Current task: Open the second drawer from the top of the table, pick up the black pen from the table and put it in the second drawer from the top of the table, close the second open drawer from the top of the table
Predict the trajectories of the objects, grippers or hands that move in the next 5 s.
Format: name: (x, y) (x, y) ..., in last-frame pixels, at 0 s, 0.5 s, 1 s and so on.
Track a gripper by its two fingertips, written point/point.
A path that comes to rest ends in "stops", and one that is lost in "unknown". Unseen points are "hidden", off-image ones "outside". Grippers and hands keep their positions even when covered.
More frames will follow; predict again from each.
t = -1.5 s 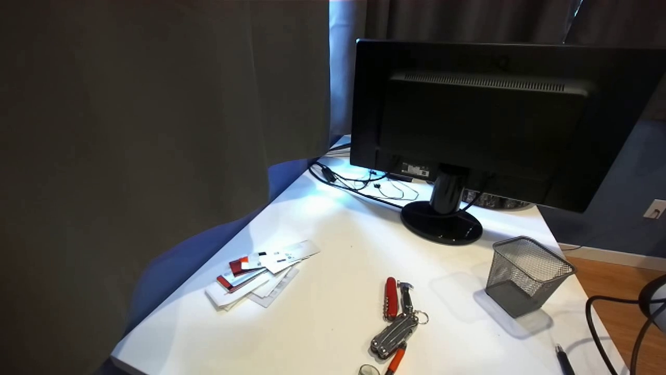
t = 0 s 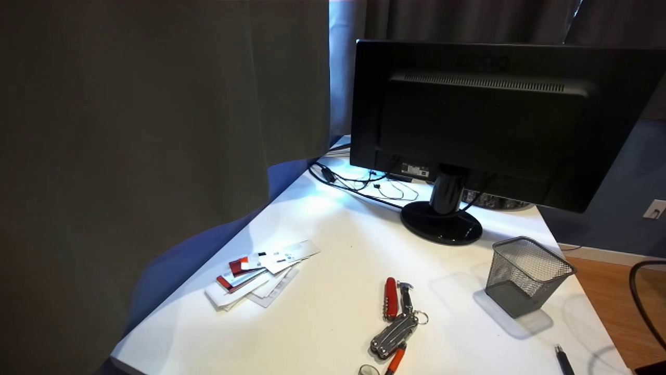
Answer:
black pen: (566, 367) (566, 367) (566, 367) (566, 367) (566, 367) (566, 367) (568, 367) (574, 361) (601, 359) (642, 364) hidden
black robot gripper: outside (619, 365)/(650, 374) (616, 364)/(647, 374) (602, 363)/(631, 374) (580, 364)/(604, 374) (562, 365)/(577, 373) (557, 361)/(564, 368) (559, 350)/(565, 357) (583, 345)/(588, 353) (621, 347)/(626, 355) outside

